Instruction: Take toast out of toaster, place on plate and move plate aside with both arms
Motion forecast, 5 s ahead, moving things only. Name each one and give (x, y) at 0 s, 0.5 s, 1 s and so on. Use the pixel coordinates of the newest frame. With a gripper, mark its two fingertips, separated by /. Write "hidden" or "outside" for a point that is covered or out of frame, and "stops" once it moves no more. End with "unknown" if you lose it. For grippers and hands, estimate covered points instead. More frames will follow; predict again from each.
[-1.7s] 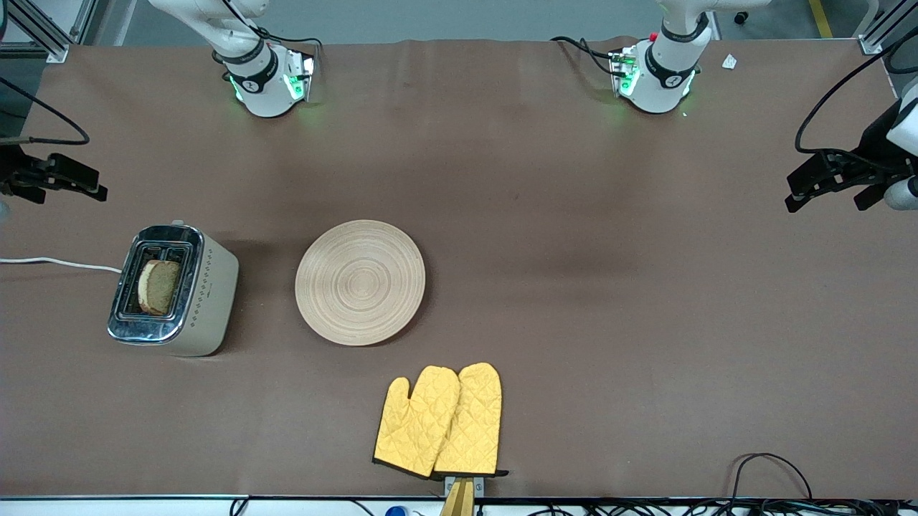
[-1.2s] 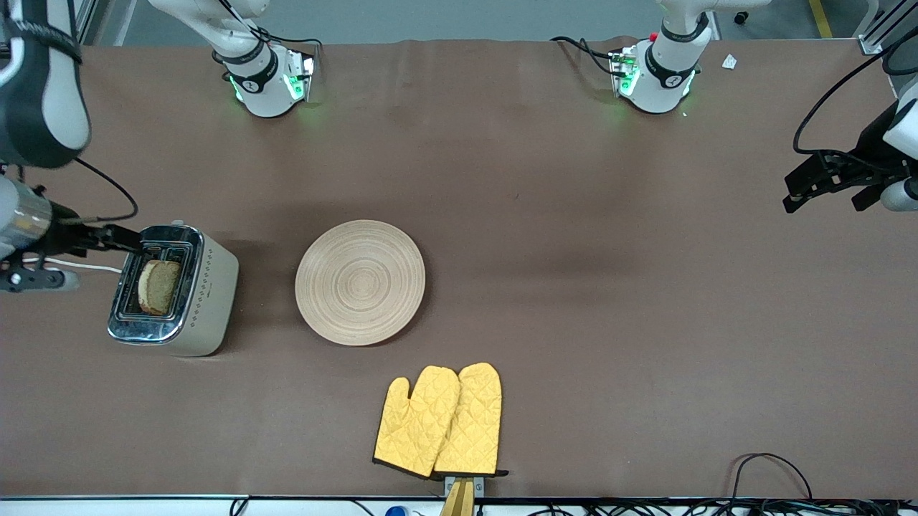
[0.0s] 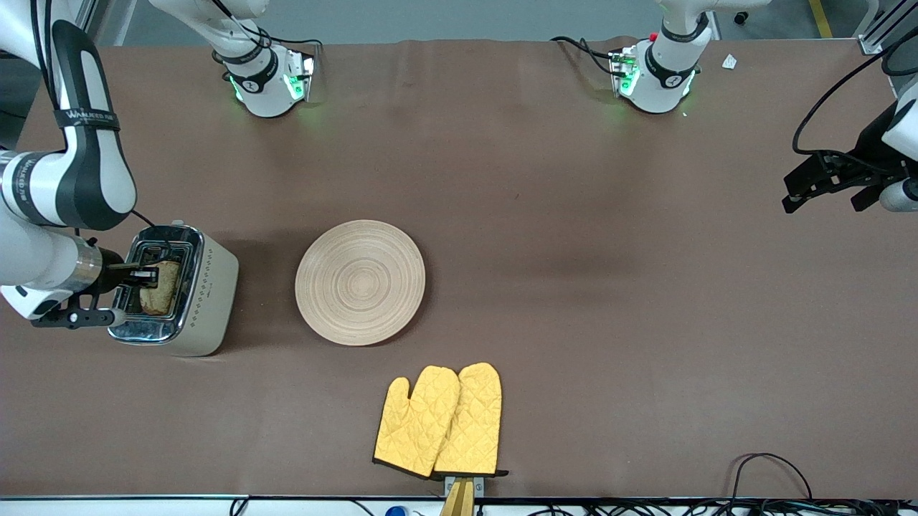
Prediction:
slice of toast: (162, 288) (141, 282) (173, 278) (271, 288) (374, 275) (382, 280) (355, 285) (346, 284) stops
robot's left gripper: (788, 208)/(851, 207) (788, 208)/(851, 206) (788, 208)/(851, 206) (788, 208)/(851, 206) (766, 208)/(825, 206) (755, 204)/(811, 203) (715, 203)/(769, 206) (648, 226)/(690, 231) (593, 258)/(625, 258) (521, 275)/(550, 273) (431, 272)/(459, 272)
robot's right gripper: (148, 283)/(154, 283) (116, 274)/(121, 274) (148, 262)/(153, 261) (257, 277)/(260, 276) (364, 264)/(367, 263) (364, 272)/(367, 271) (327, 279)/(329, 279) (323, 276)/(326, 276) (296, 280)/(318, 278) (234, 282)/(270, 278) (134, 241)/(180, 236)

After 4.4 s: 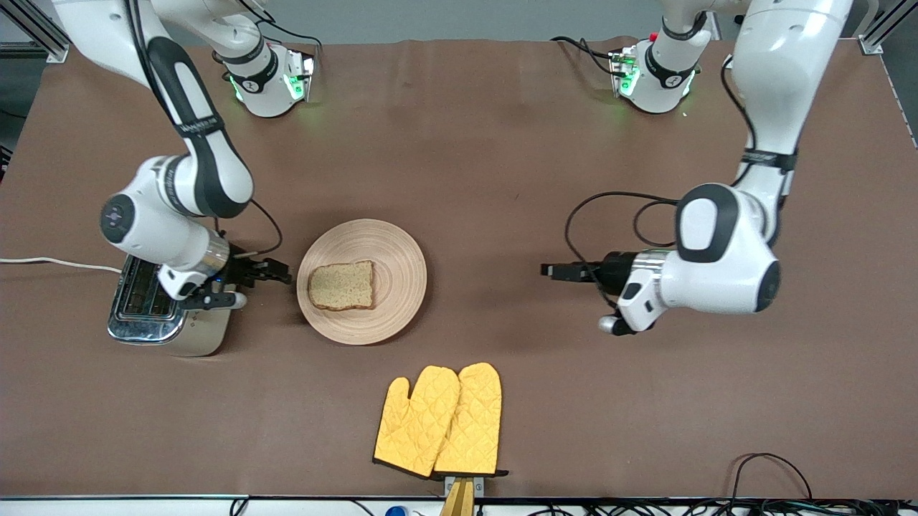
slice of toast: (341, 285) (341, 285) (341, 285) (341, 285) (336, 286) (369, 292) (426, 296) (518, 295) (611, 294) (633, 293) (634, 292)
round wooden plate: (361, 282) (361, 282) (361, 282) (361, 282) (356, 284) (389, 290) (448, 295) (541, 294) (635, 293) (656, 292) (657, 291)
robot's left gripper: (543, 269)/(573, 268) (446, 278)/(475, 276) (409, 269)/(438, 270) (403, 271)/(423, 273) (404, 272)/(409, 273) (422, 284)/(425, 285) (514, 295)/(516, 296) (647, 299)/(648, 301) (705, 294)/(706, 295) (711, 293)/(711, 294) (736, 292)/(744, 302)
robot's right gripper: (254, 283)/(288, 280) (161, 253)/(204, 249) (65, 205)/(118, 202) (23, 192)/(84, 190) (8, 184)/(71, 183) (20, 189)/(83, 188) (26, 192)/(88, 190) (34, 193)/(96, 190) (32, 192)/(96, 188) (25, 186)/(89, 184) (22, 178)/(88, 177)

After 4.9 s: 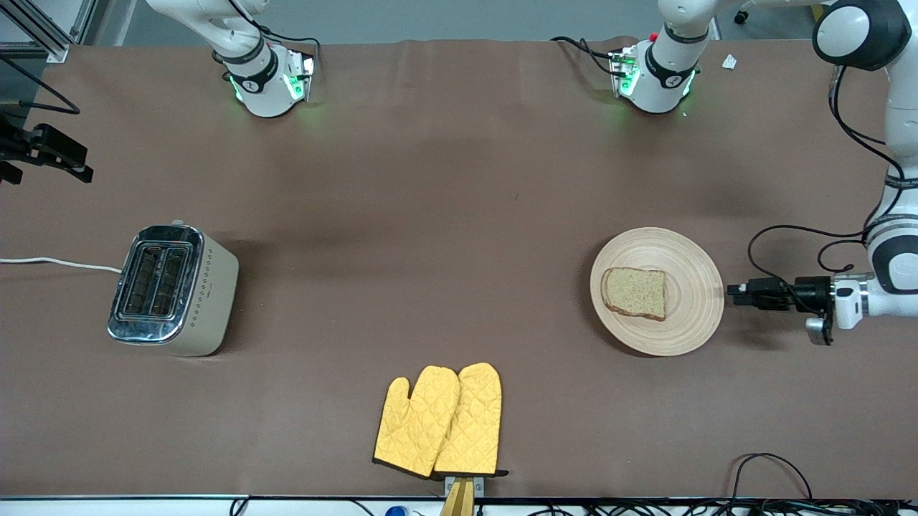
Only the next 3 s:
robot's left gripper: (729, 291)/(736, 300) (768, 297)/(792, 313) (773, 288)/(823, 310) (794, 234)/(857, 244) (794, 225)/(858, 232) (799, 213)/(863, 219) (793, 200)/(857, 204)

